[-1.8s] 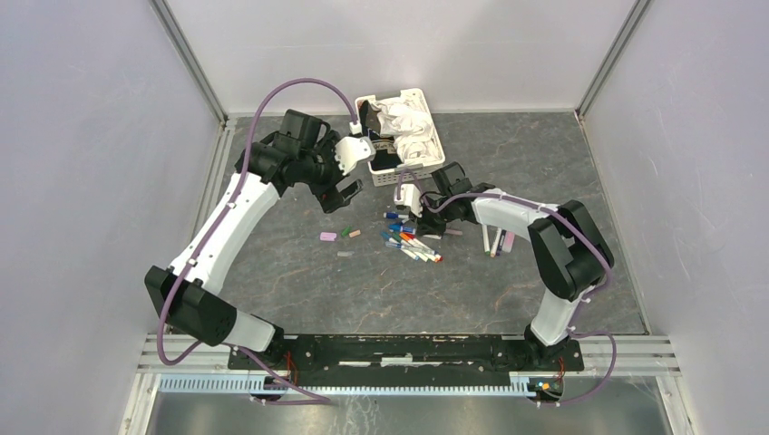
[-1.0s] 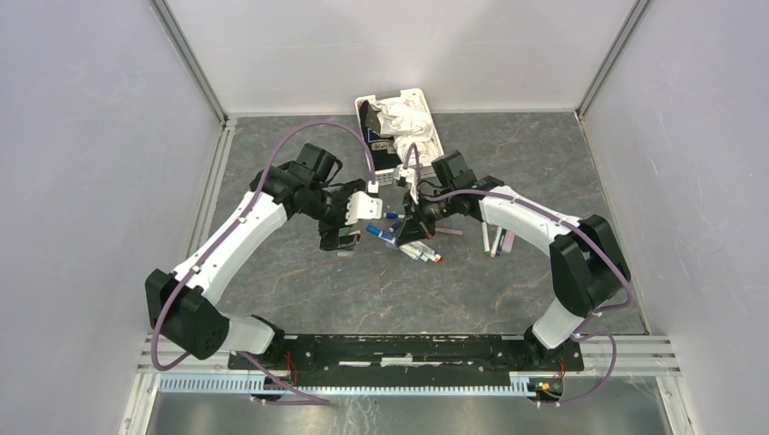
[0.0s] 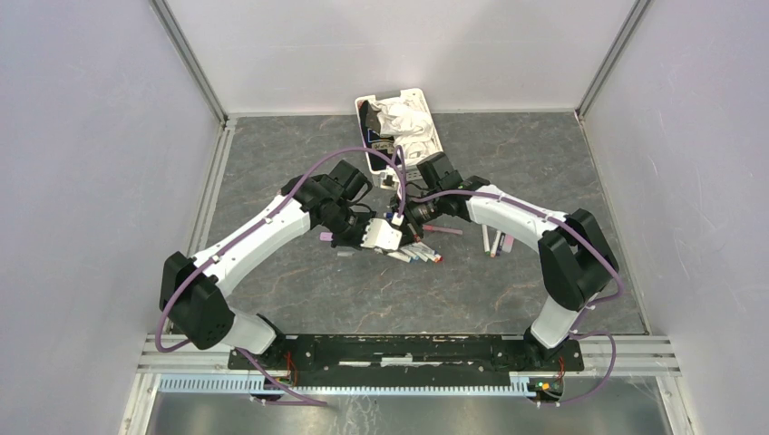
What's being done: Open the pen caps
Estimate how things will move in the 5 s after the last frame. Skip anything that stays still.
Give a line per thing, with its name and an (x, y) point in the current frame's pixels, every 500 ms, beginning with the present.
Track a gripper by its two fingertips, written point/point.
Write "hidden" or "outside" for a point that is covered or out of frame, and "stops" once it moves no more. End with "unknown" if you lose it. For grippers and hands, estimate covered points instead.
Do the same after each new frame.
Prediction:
white marker with blue end: (399, 249) (399, 249) (412, 262) (450, 259) (494, 249) (493, 246) (490, 244) (491, 244) (494, 245) stops
robot's left gripper: (364, 244)/(362, 248) (363, 245)/(362, 249) (346, 227)/(344, 232) (344, 235)/(344, 239) (348, 237)/(348, 249) (354, 206)/(357, 237) (352, 188)/(360, 219) (351, 189)/(359, 220) (349, 182)/(358, 214) (334, 160)/(349, 193) (325, 158)/(344, 190)
robot's right gripper: (384, 248)/(384, 248) (369, 248)/(369, 248) (390, 255)/(390, 255) (440, 230)/(440, 230) (492, 232)/(492, 232) (493, 226)/(494, 226) (489, 226)/(498, 227) (489, 229)/(497, 229) (492, 237)/(498, 237) (472, 214)/(494, 209) (428, 197)/(454, 183)

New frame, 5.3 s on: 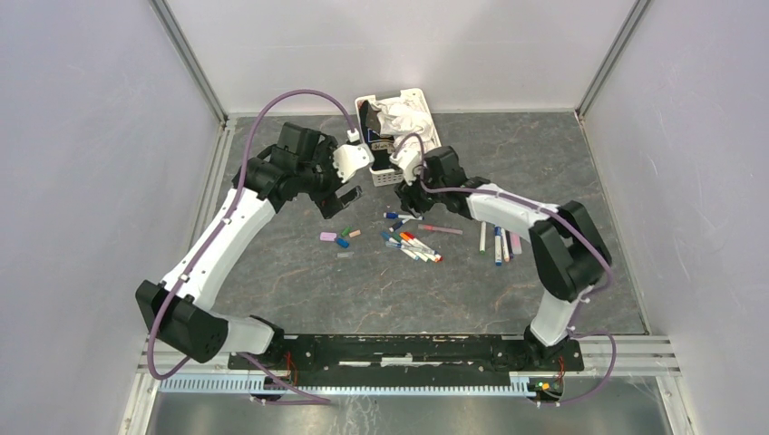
slim white pen with blue tip: (404, 216) (401, 217) (399, 217) (392, 220) (381, 233) (385, 234) (396, 236) (412, 240) hidden hidden hidden
small dark blue pen cap: (390, 215) (388, 214) (386, 213) (378, 216) (365, 228) hidden hidden hidden hidden hidden (361, 239)
robot's left gripper: (331, 172)/(347, 204) (332, 175)/(348, 206) (333, 180)/(348, 211) (340, 196)/(349, 228) (359, 207)/(361, 239) (362, 232)/(362, 235) (362, 235)/(361, 238) (362, 226)/(362, 229) (338, 219)/(337, 222) (350, 239)/(350, 243) (352, 211)/(357, 234)
robot's right gripper: (402, 207)/(412, 194) (399, 219)/(405, 210) (401, 215)/(401, 215) (391, 214)/(391, 214) (379, 229)/(379, 229) (374, 231)/(374, 231) (373, 241)/(373, 239) (379, 232)/(379, 232) (430, 230)/(430, 230) (490, 229)/(490, 229) (495, 230)/(497, 230)

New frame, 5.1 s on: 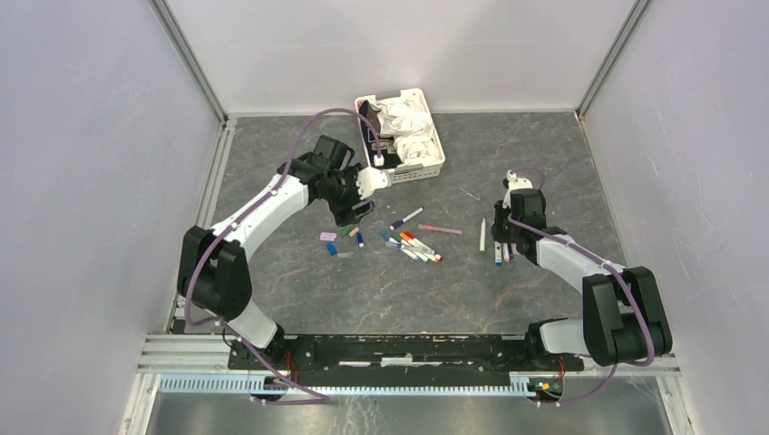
slim white pen with blue tip: (406, 219) (406, 219) (406, 219) (406, 219) (406, 219) (404, 221) (391, 228) (378, 235) (375, 242) (375, 245) (376, 248)
small dark blue pen cap: (395, 225) (395, 225) (395, 225) (395, 225) (395, 223) (391, 216) (377, 222) (364, 228) (359, 236) (359, 240) (361, 244)
robot's left gripper: (353, 197)/(359, 221) (344, 167)/(359, 197) (331, 161)/(349, 190) (316, 153)/(337, 179) (317, 157)/(338, 182) (322, 167)/(339, 194) (339, 204)/(345, 232) (354, 212)/(354, 241) (357, 231)/(356, 240) (360, 240)/(360, 241) (360, 243)/(360, 243)
robot's right gripper: (492, 229)/(497, 229) (482, 227)/(490, 226) (412, 201)/(422, 190) (405, 220)/(411, 205) (409, 222)/(412, 214) (410, 218)/(410, 218) (391, 202)/(391, 202) (375, 234)/(375, 234) (373, 238)/(373, 238) (373, 242)/(373, 242) (372, 246)/(372, 235)

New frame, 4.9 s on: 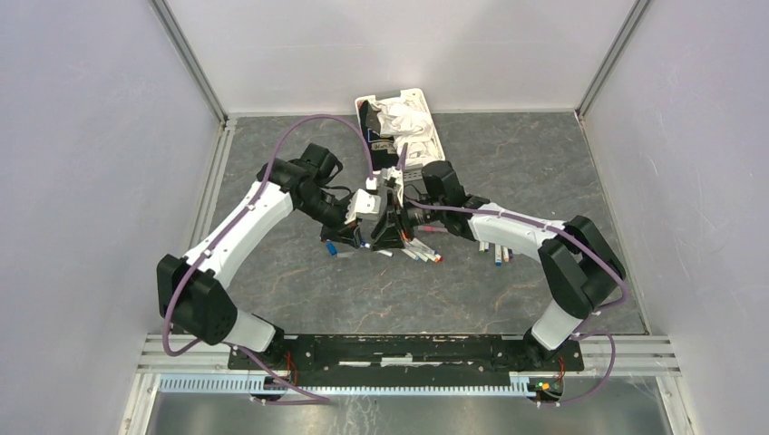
slim white pen with blue tip: (376, 249) (377, 244) (383, 235) (423, 244) hidden hidden (490, 237) hidden hidden hidden hidden
robot's left gripper: (360, 244)/(360, 244) (361, 238)/(361, 239) (360, 230)/(360, 231) (326, 206)/(326, 206) (339, 243)/(339, 243) (342, 228)/(345, 245) (337, 167)/(350, 196) (324, 158)/(343, 185) (326, 172)/(344, 197) (327, 177)/(343, 202) (330, 183)/(344, 208)
robot's right gripper: (371, 247)/(372, 236) (368, 245)/(368, 238) (371, 238)/(371, 238) (415, 243)/(415, 243) (470, 226)/(470, 226) (487, 230)/(488, 230) (485, 228)/(494, 226) (435, 228)/(442, 222) (410, 251)/(412, 246) (411, 254)/(411, 252) (406, 251)/(406, 249)

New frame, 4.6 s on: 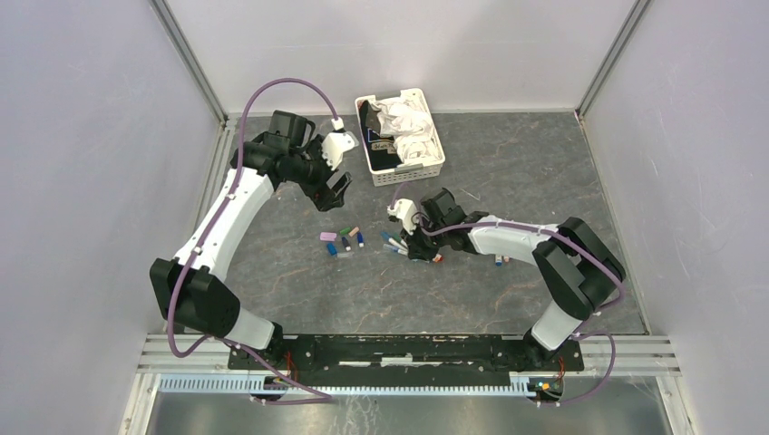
white marker with red end: (423, 246) (423, 246) (423, 246) (423, 246) (424, 245) (423, 245) (405, 247) (388, 249) (386, 250) (393, 250) (425, 247)
red marker cap: hidden hidden hidden hidden (410, 236) (408, 236) (388, 239) (369, 242) (366, 244) (367, 243) hidden
robot's left gripper: (327, 178)/(343, 203) (331, 185)/(344, 210) (331, 187)/(344, 211) (331, 188)/(344, 213) (331, 189)/(343, 213) (334, 193)/(345, 220) (354, 211)/(354, 242) (367, 232)/(364, 252) (363, 245)/(363, 246) (362, 244)/(362, 245) (325, 212)/(325, 214)
robot's right gripper: (409, 255)/(410, 253) (405, 251)/(406, 250) (401, 265)/(405, 257) (415, 240)/(419, 235) (423, 245)/(426, 243) (424, 244)/(424, 244) (395, 227)/(395, 227) (383, 244)/(383, 244) (379, 246)/(379, 243) (373, 248)/(373, 248) (409, 257)/(409, 257)

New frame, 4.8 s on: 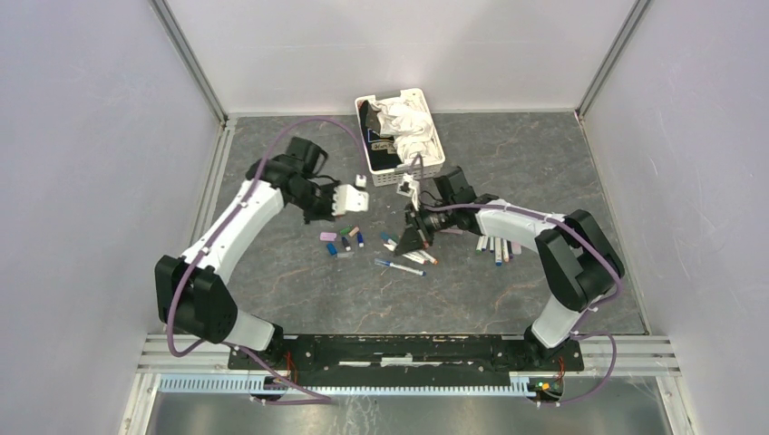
white marker with red end: (407, 252) (463, 236) (498, 239) (503, 241) (502, 239) stops
slim pink pen: (441, 230) (441, 230) (441, 230) (441, 230) (441, 230) (441, 230) (441, 230) (441, 230) (440, 230) (430, 233) (390, 242)
robot's left gripper: (336, 217)/(336, 219) (335, 228)/(335, 229) (342, 231)/(342, 239) (345, 211)/(349, 238) (349, 197)/(353, 225) (348, 198)/(353, 227) (347, 198)/(351, 227) (342, 188)/(351, 217) (333, 179)/(345, 208) (351, 201)/(356, 232) (373, 214)/(369, 245)
robot's right gripper: (394, 252)/(394, 252) (451, 223)/(451, 223) (493, 225)/(493, 225) (498, 225)/(502, 225) (499, 230)/(502, 230) (493, 227)/(495, 227) (486, 221)/(499, 220) (440, 218)/(453, 210) (437, 230)/(442, 225) (429, 227)/(429, 227) (387, 240)/(387, 240)

